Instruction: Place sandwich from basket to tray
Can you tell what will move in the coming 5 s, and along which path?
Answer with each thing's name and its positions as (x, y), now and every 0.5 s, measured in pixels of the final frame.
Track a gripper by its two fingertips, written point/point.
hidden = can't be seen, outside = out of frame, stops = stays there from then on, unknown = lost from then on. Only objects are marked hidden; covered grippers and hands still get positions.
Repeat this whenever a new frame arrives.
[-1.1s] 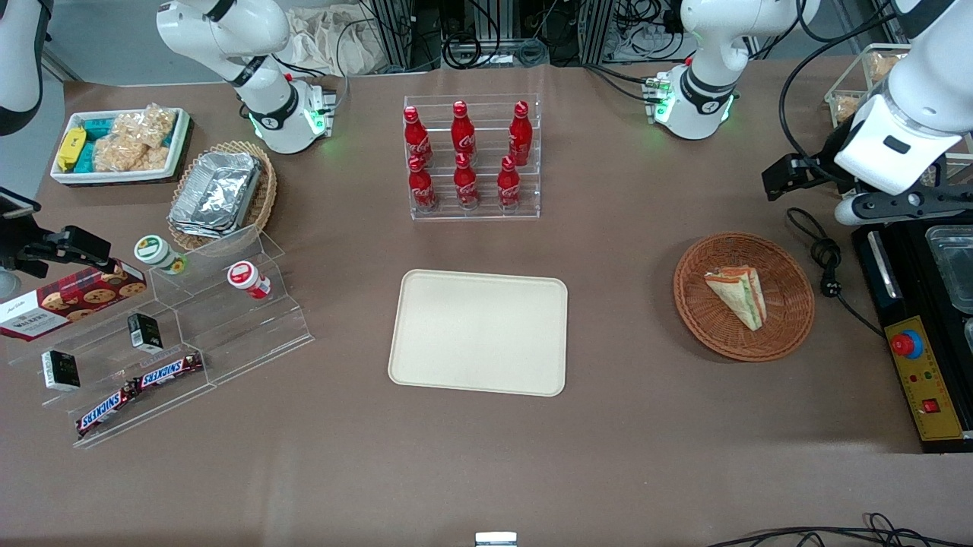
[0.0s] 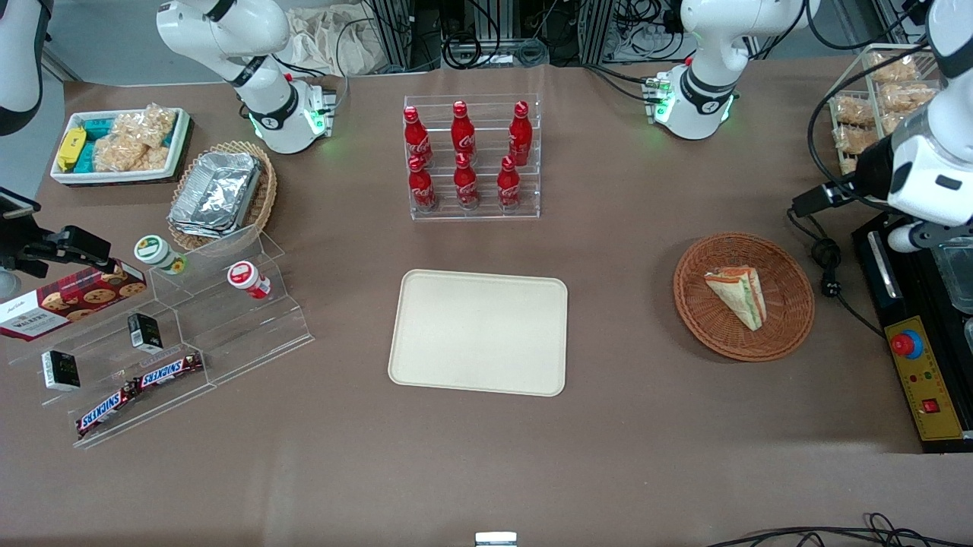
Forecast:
wrapped triangular sandwich: (739, 295) (739, 295) (739, 295) (739, 295) (739, 295) (739, 295) (745, 292) (707, 279) (621, 292) (570, 310) (549, 322)
gripper: (801, 222)/(855, 201) (778, 260)/(821, 235) (754, 285)/(788, 260) (737, 303)/(764, 277) (728, 308)/(755, 282) (726, 306)/(749, 285) (739, 295)/(747, 288) (704, 276)/(712, 272) (606, 283)/(613, 281) (560, 300)/(567, 300) (542, 314)/(552, 315)

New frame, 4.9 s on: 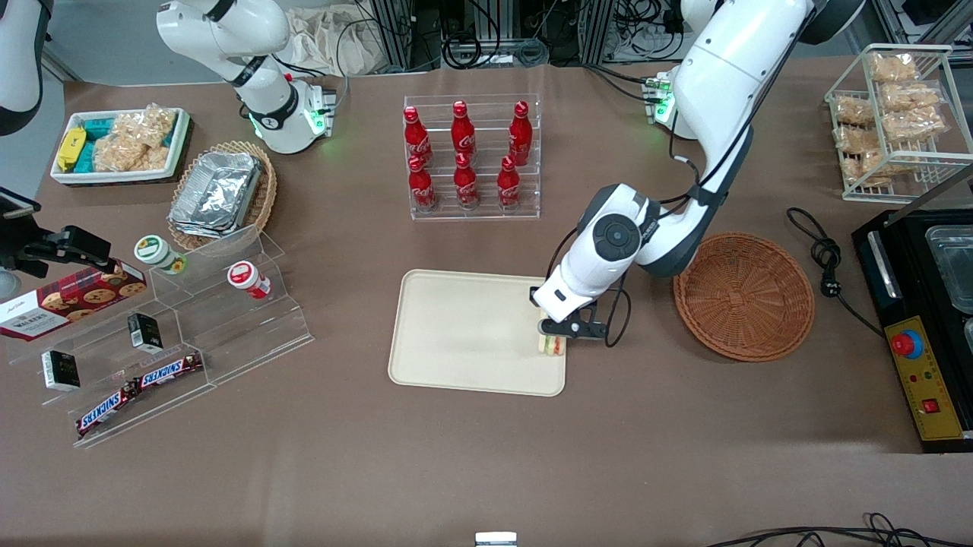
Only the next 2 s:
gripper: (546, 313)/(553, 314) (530, 312)/(560, 315) (550, 326)/(593, 322) (682, 282)/(733, 272) (782, 205)/(841, 196)

